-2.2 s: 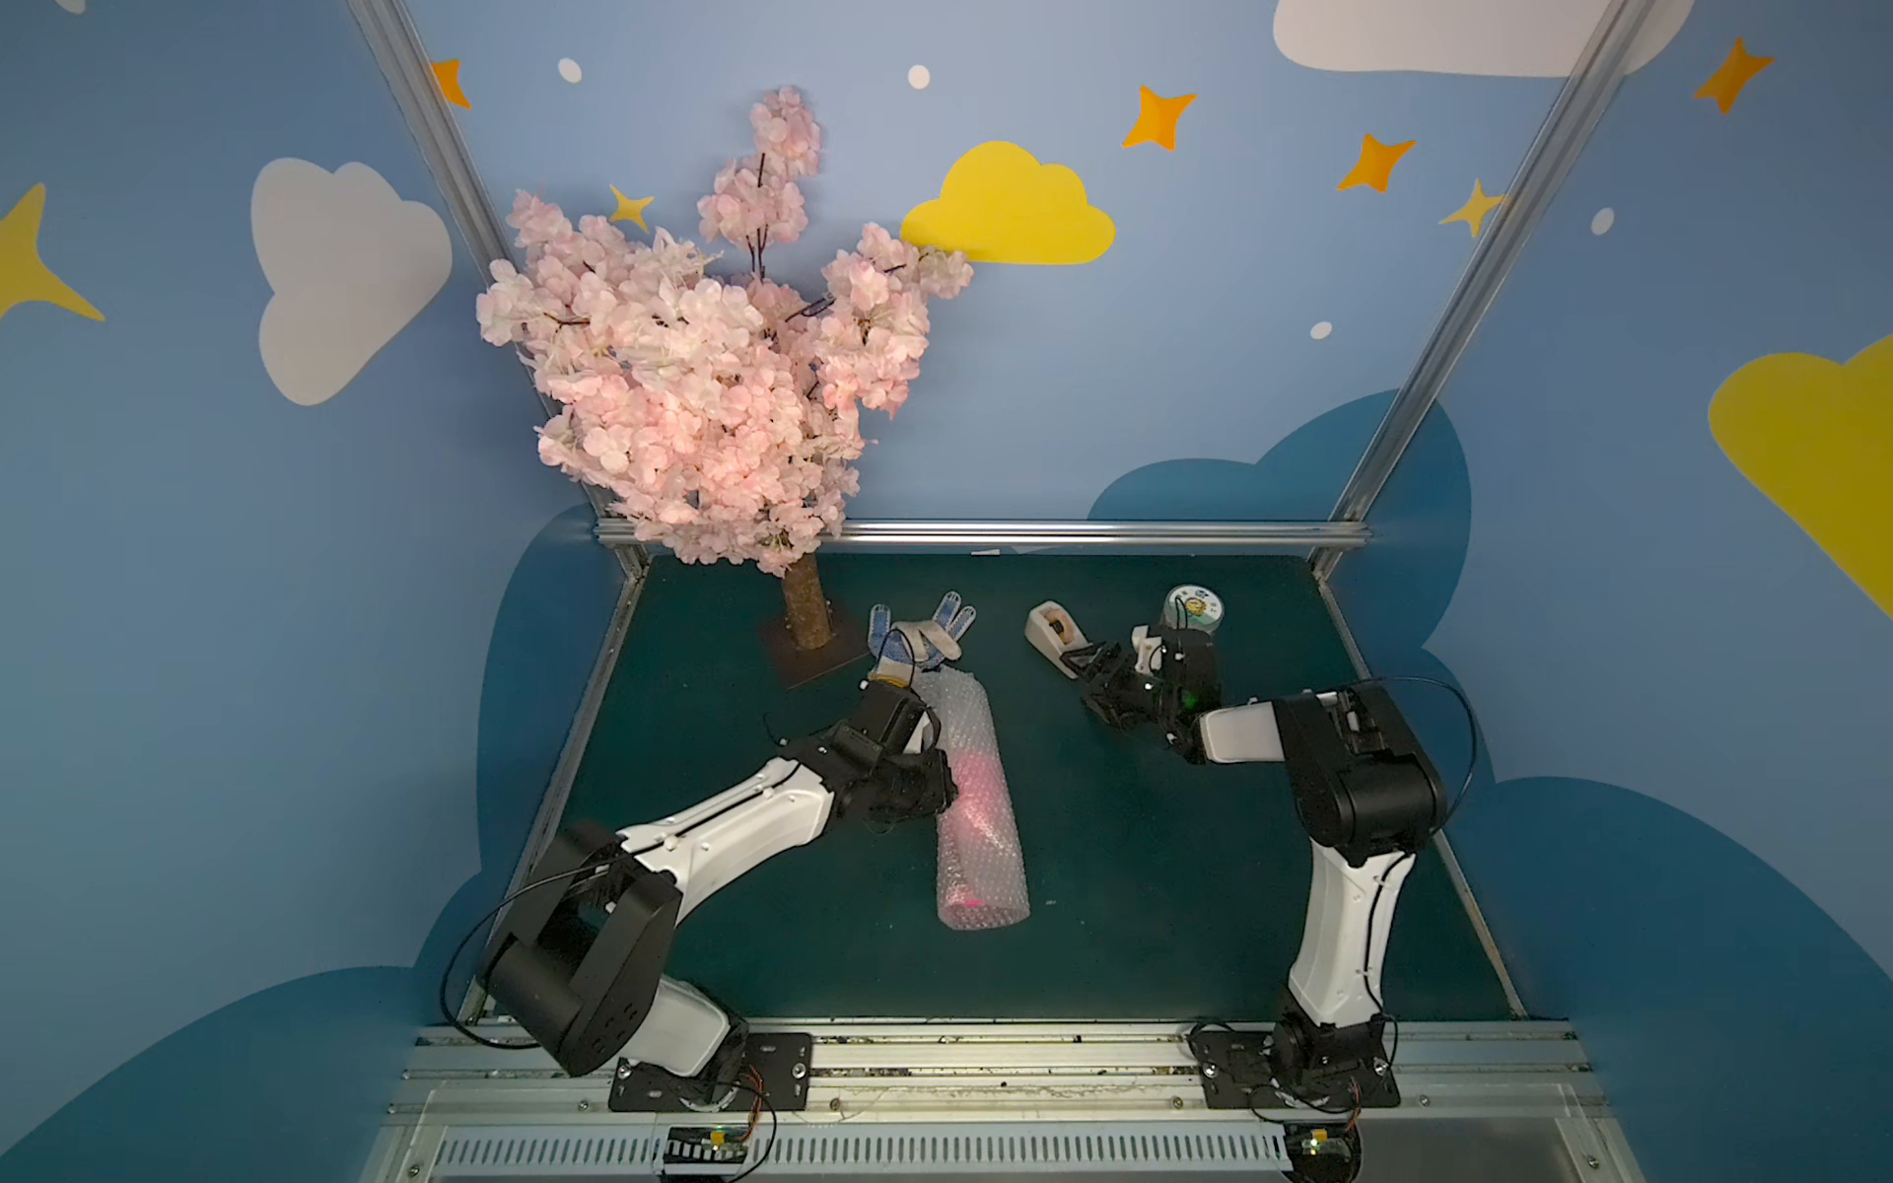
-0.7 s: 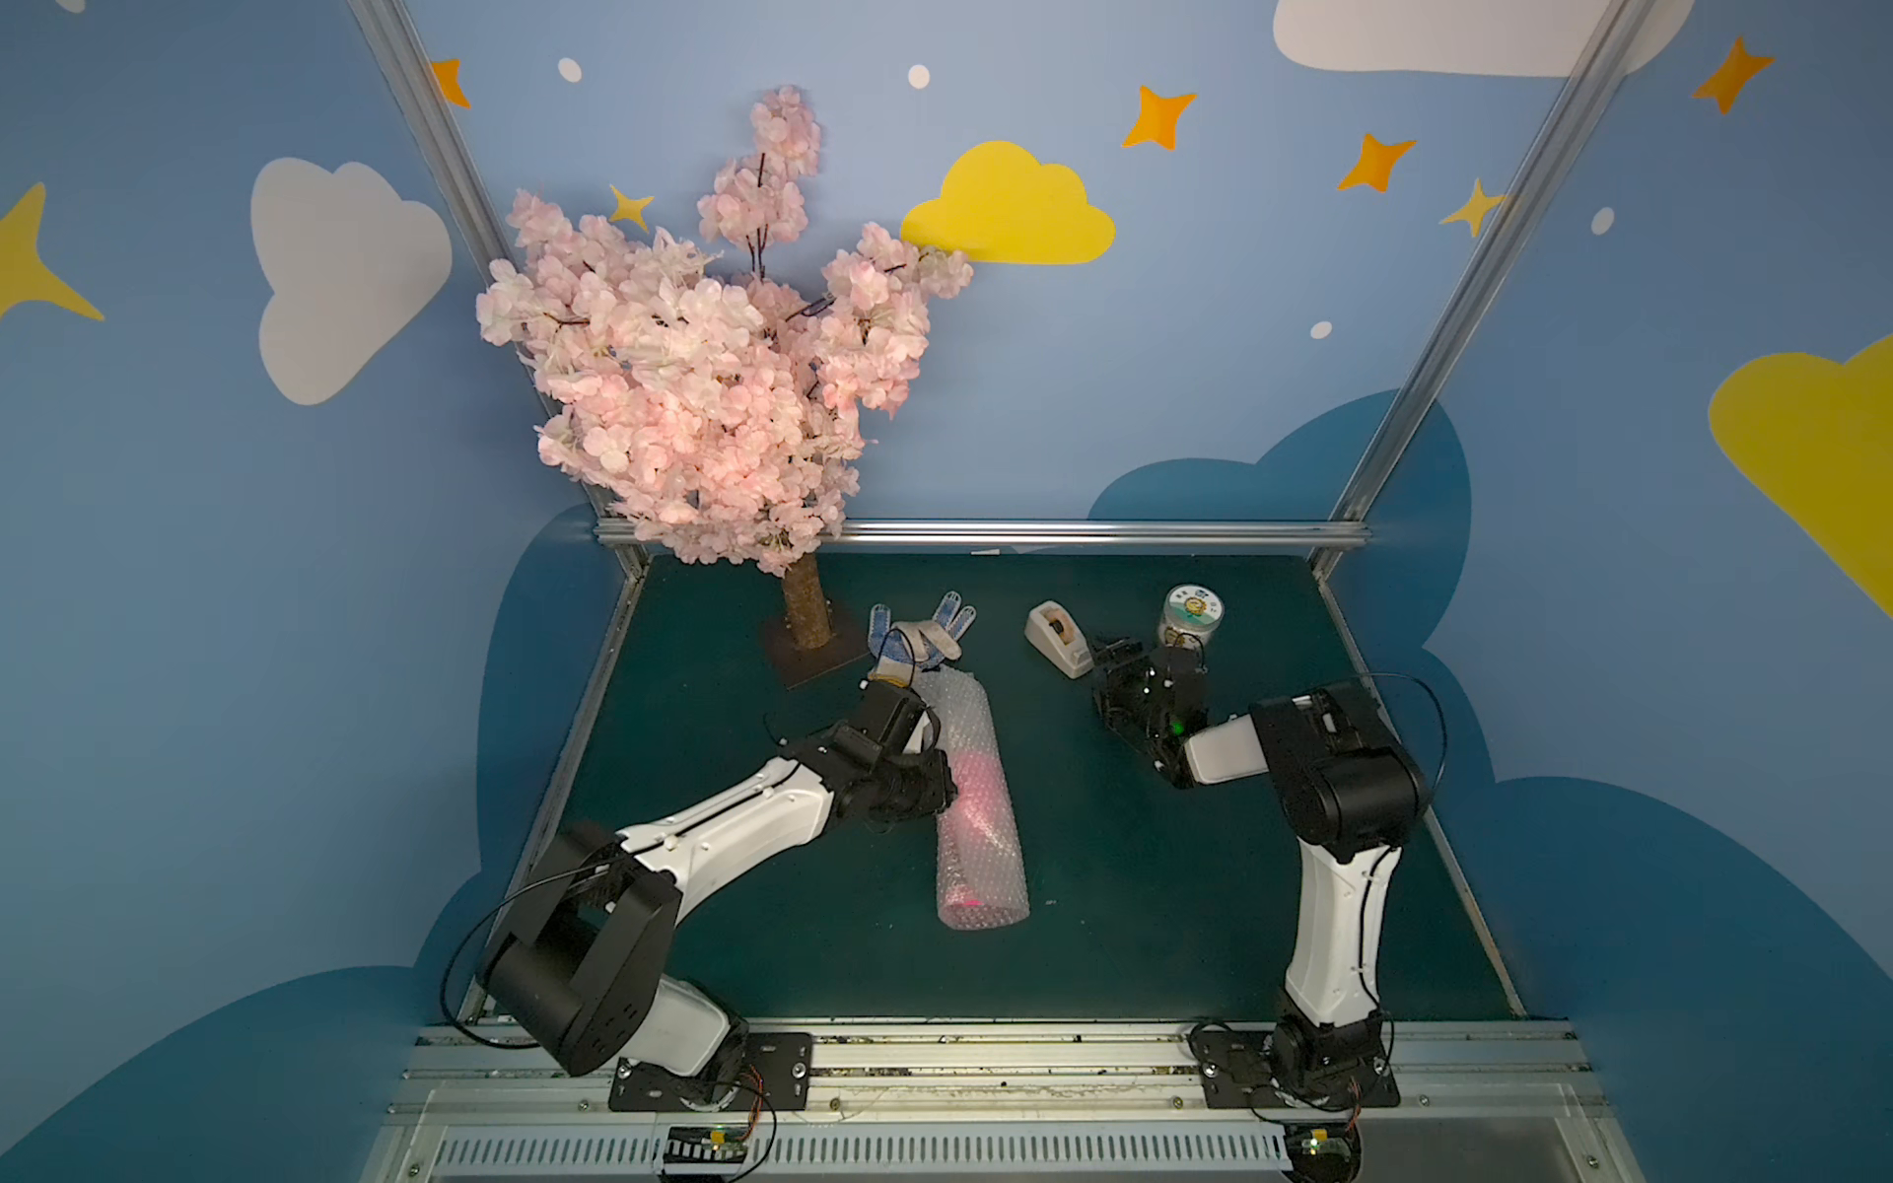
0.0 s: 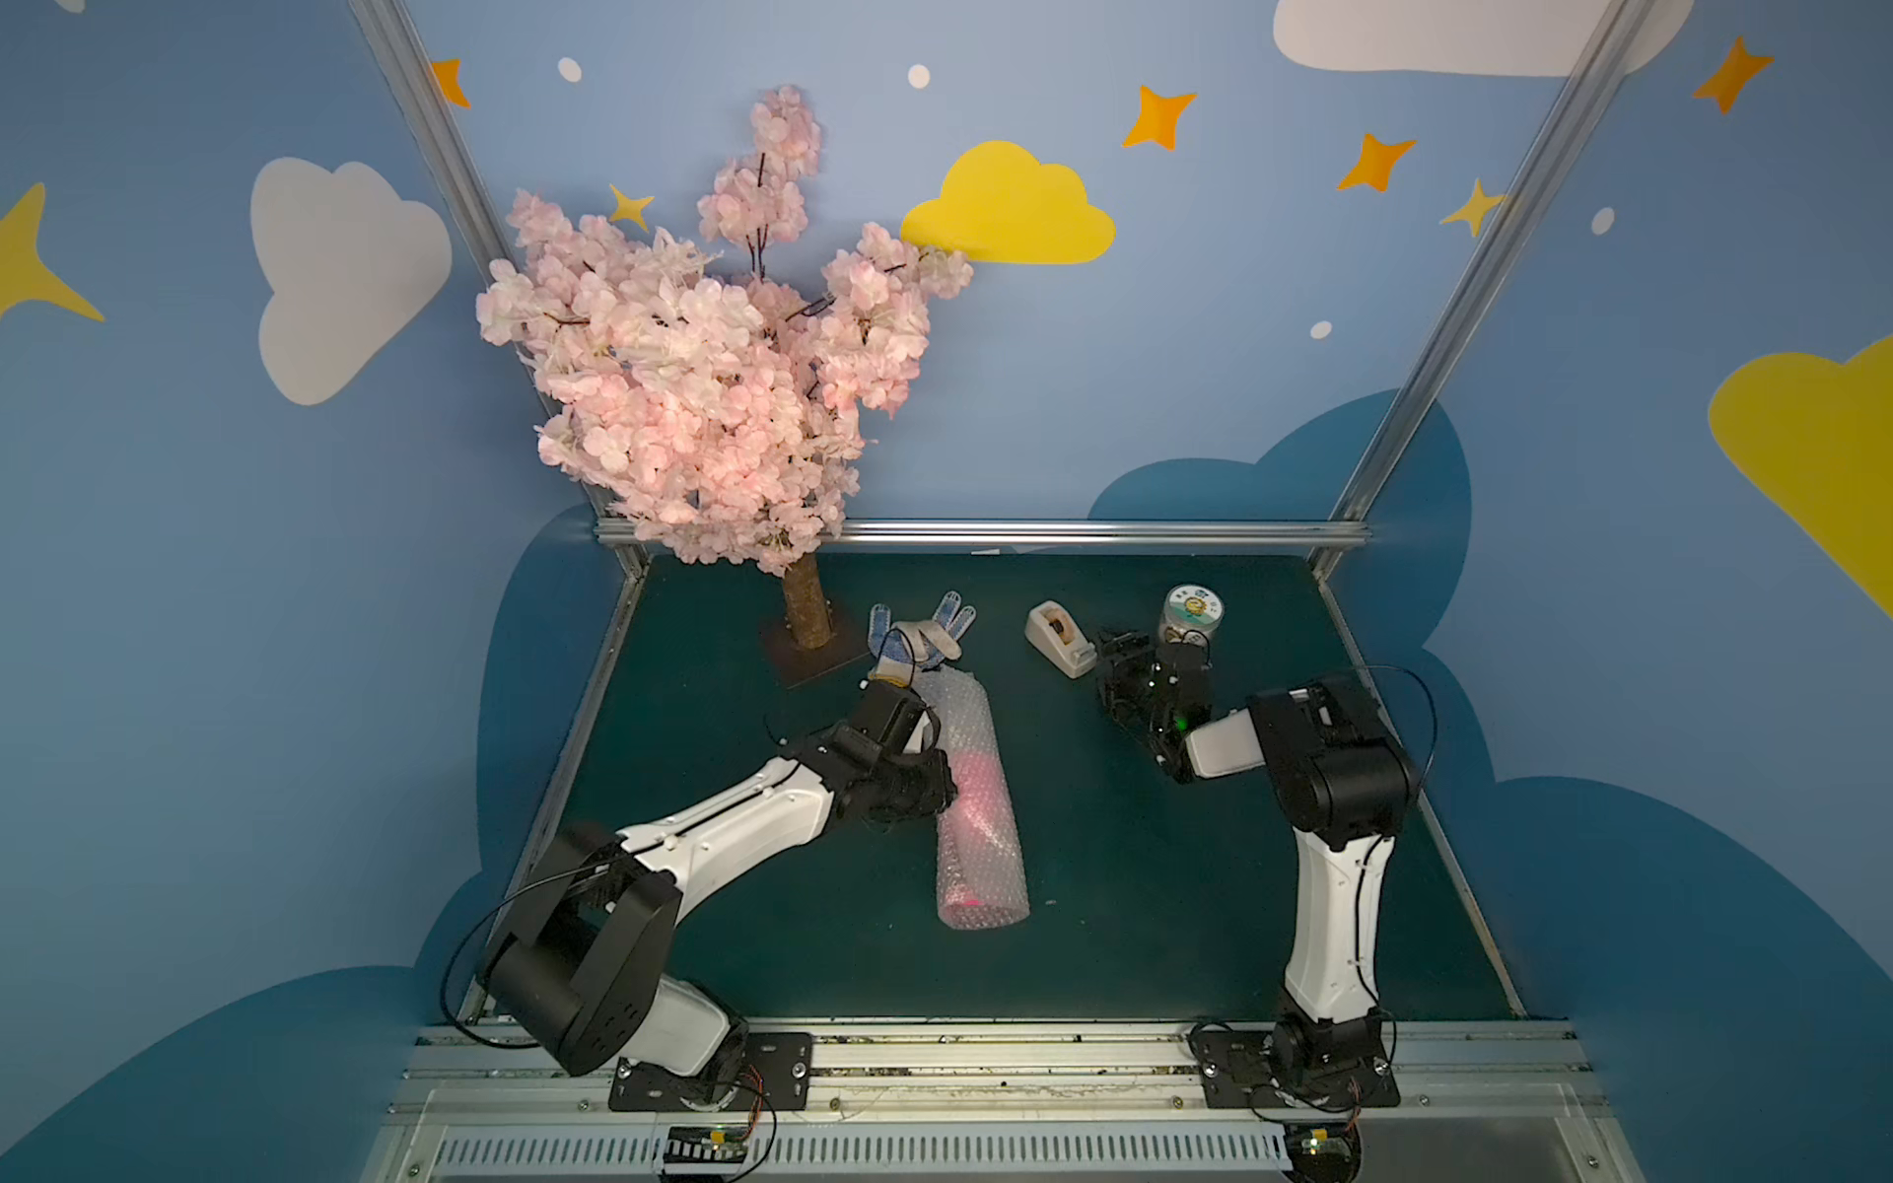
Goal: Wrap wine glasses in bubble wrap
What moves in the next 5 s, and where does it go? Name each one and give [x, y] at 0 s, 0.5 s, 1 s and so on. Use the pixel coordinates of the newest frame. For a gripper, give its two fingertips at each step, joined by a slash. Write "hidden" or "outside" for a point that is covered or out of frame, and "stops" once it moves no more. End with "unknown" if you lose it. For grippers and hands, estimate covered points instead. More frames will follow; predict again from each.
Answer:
robot's right gripper: [1098, 629]/[1101, 671] [1100, 625]/[1103, 665] [1103, 630]/[1108, 670] [1120, 636]/[1135, 677] [1103, 616]/[1125, 635] [1090, 643]/[1109, 661] [1081, 641]/[1100, 659] [1078, 646]/[1095, 664] stops

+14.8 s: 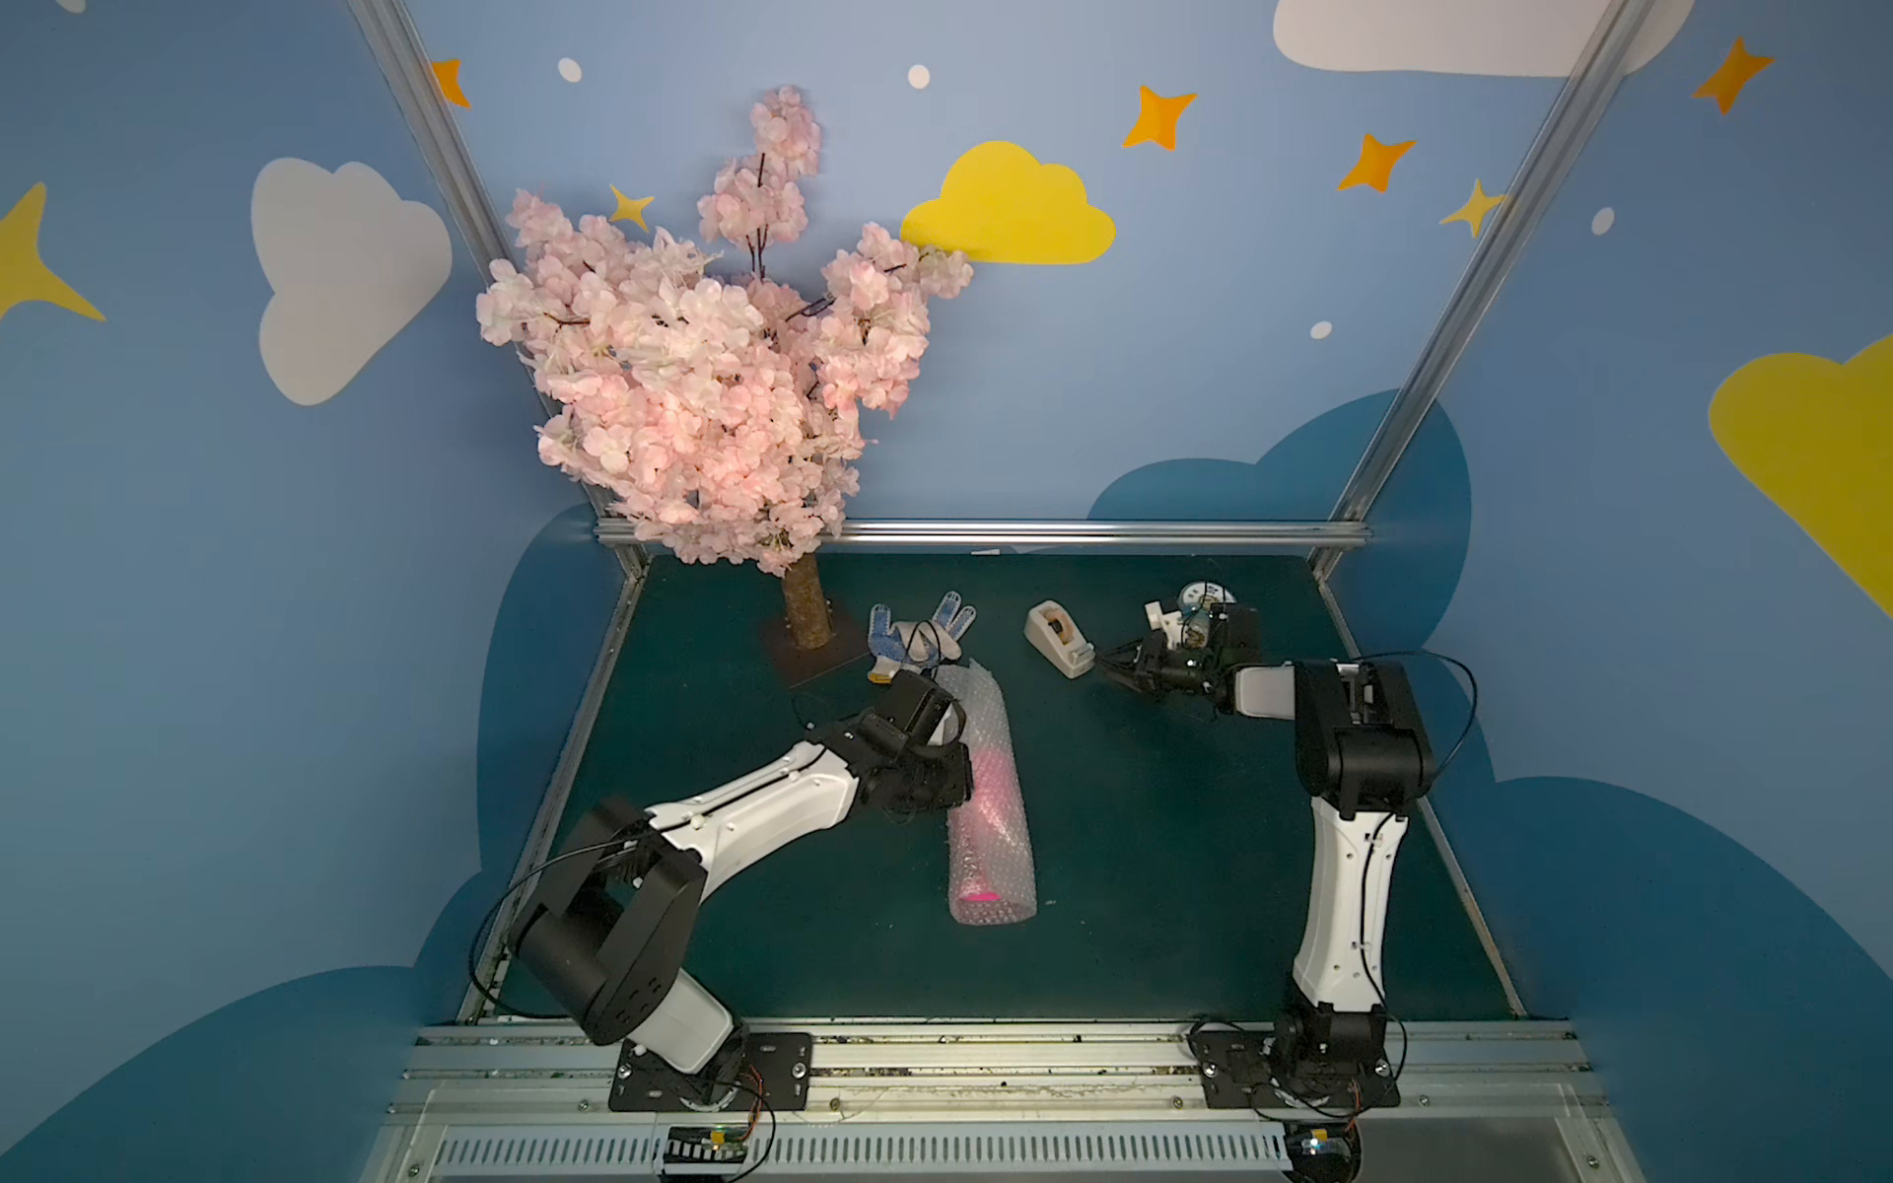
robot's right gripper: [1097, 657]/[1099, 665] [1098, 659]/[1100, 664] [1099, 661]/[1100, 664] [1100, 662]/[1100, 662] [1097, 665]/[1097, 665] [1099, 665]/[1099, 665] [1099, 665]/[1099, 665] [1103, 676]/[1103, 676] [1109, 702]/[1109, 702] [1019, 755]/[1019, 755] [996, 809]/[996, 809]

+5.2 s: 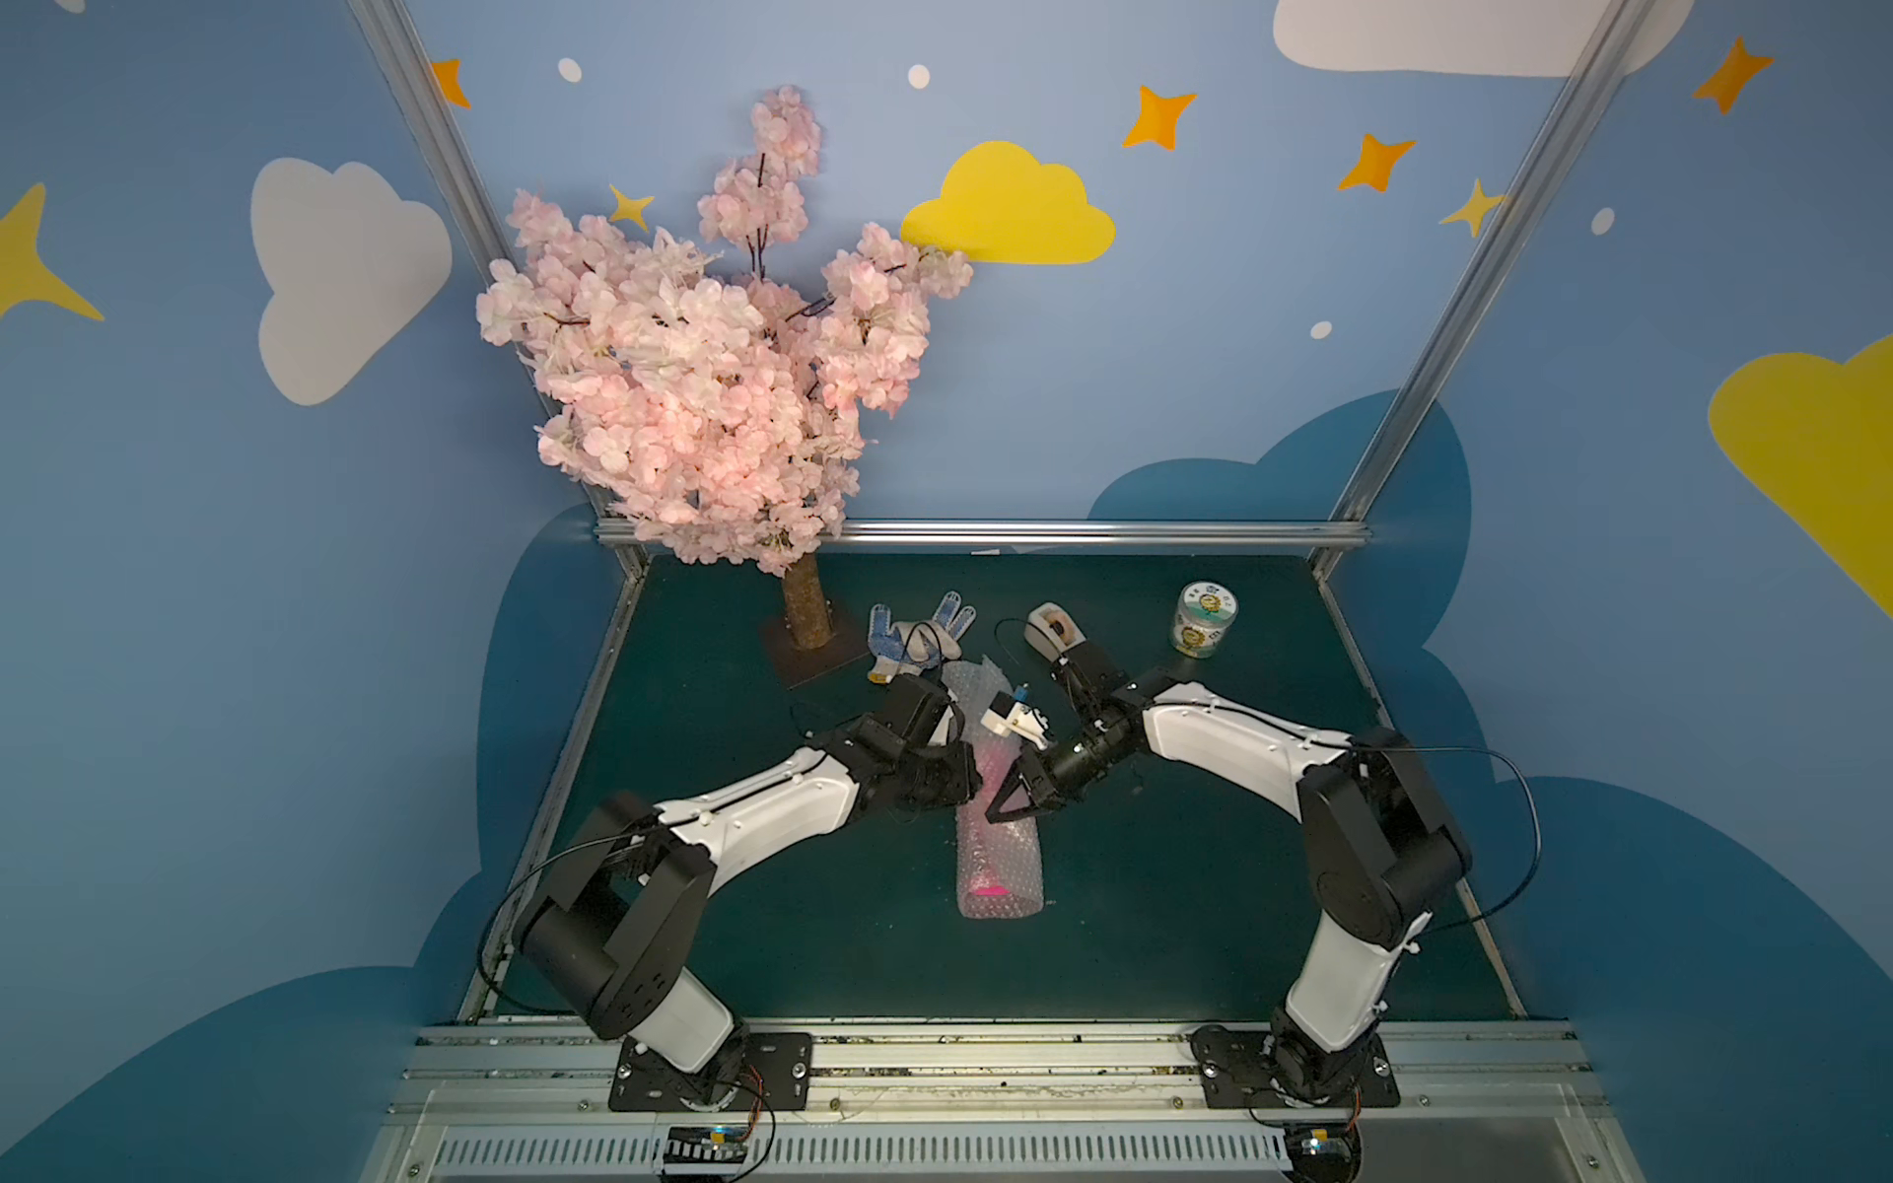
robot's left gripper: [974, 782]/[980, 781] [973, 783]/[979, 782] [968, 791]/[978, 789] [950, 801]/[966, 796] [954, 795]/[976, 788] [955, 803]/[970, 799] [957, 807]/[964, 805] [961, 814]/[961, 814] [961, 814]/[961, 814] [951, 804]/[967, 800] [957, 821]/[983, 817]

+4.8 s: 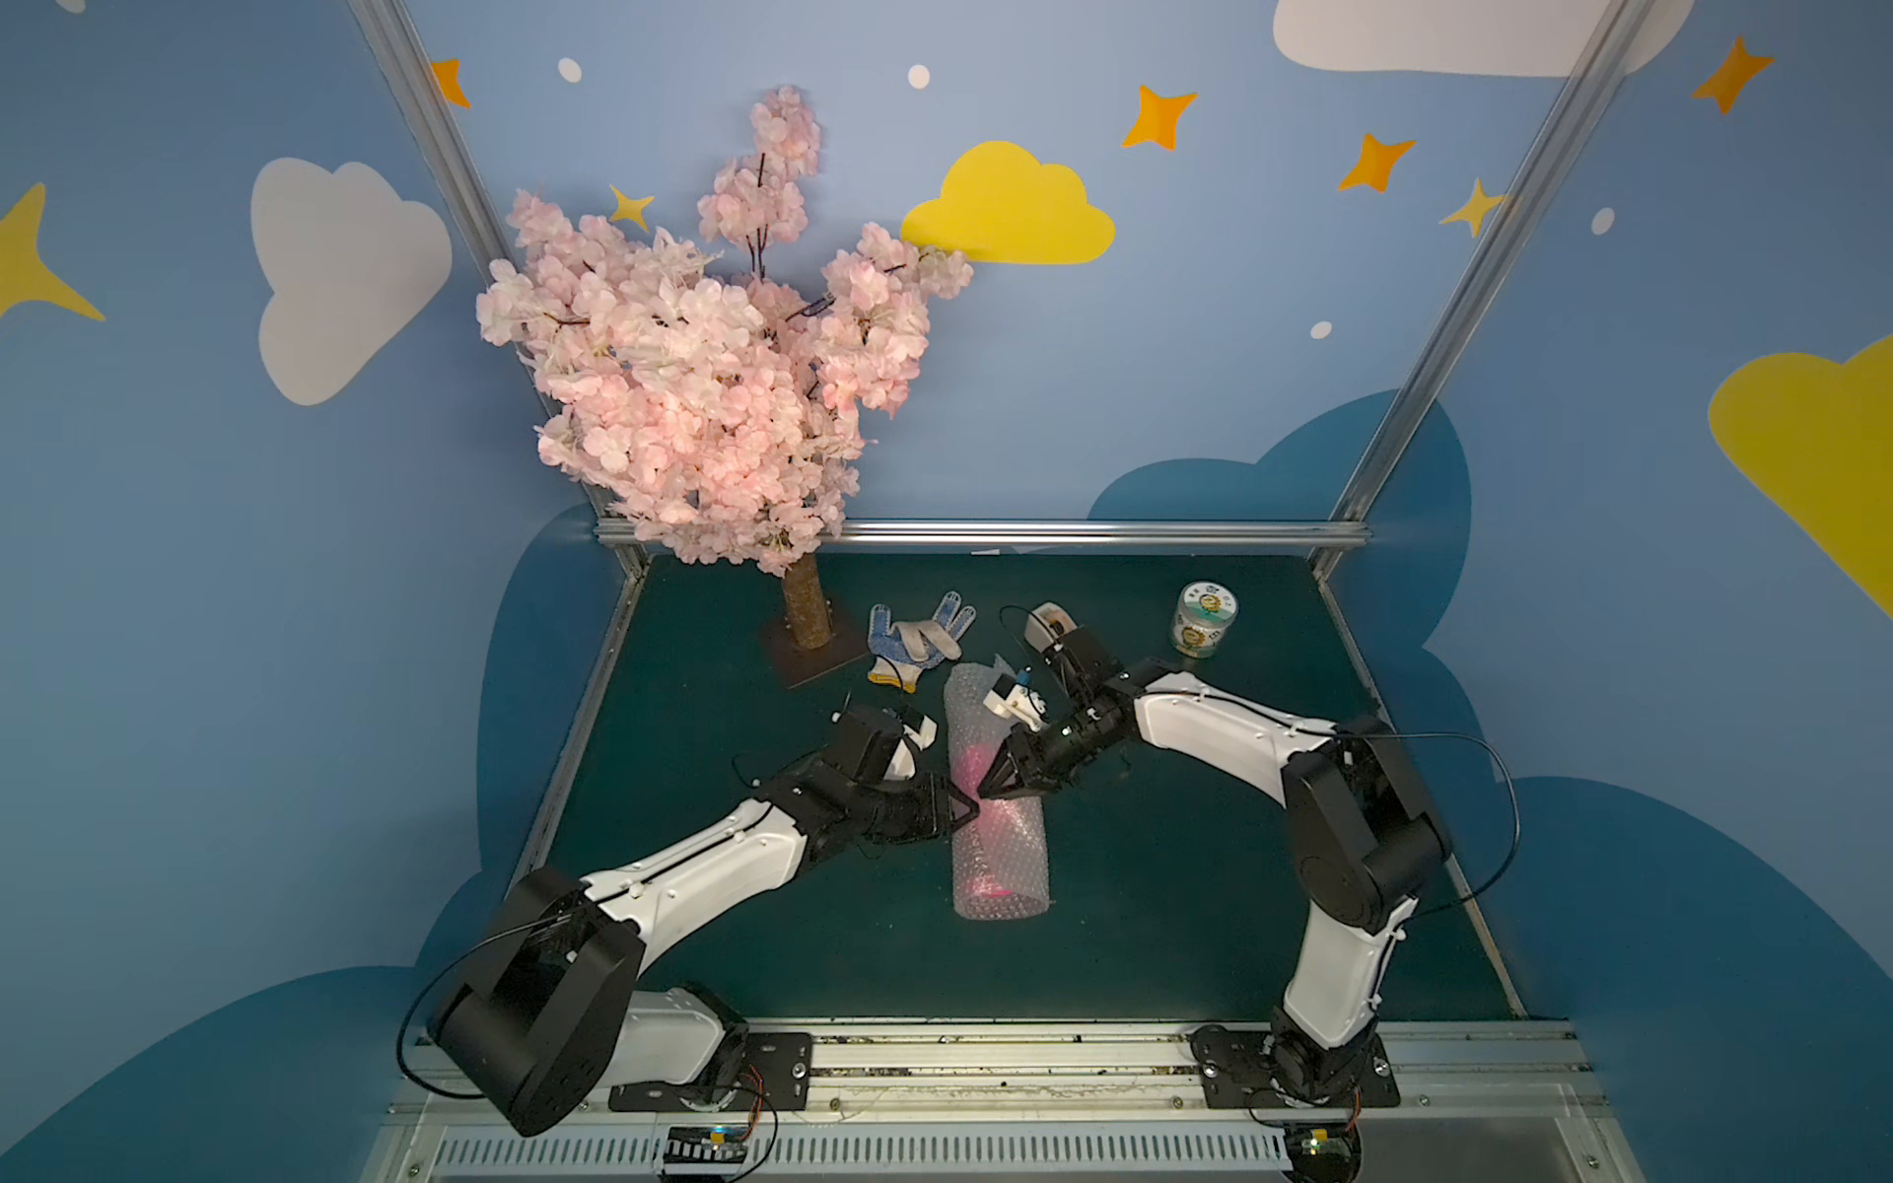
robot's left gripper: [956, 814]/[977, 809] [959, 818]/[987, 813] [959, 807]/[987, 801] [959, 804]/[987, 796] [967, 799]/[983, 794] [967, 798]/[982, 793] [964, 800]/[980, 795] [962, 808]/[973, 804] [952, 797]/[974, 790] [911, 771]/[941, 759] [933, 766]/[959, 756]
robot's right gripper: [981, 793]/[989, 795] [980, 788]/[989, 791] [981, 787]/[990, 790] [981, 782]/[990, 786] [986, 780]/[996, 785] [993, 778]/[993, 778] [986, 797]/[986, 797] [988, 793]/[988, 793] [1015, 743]/[1045, 755] [1014, 769]/[1045, 784] [983, 766]/[1007, 782]

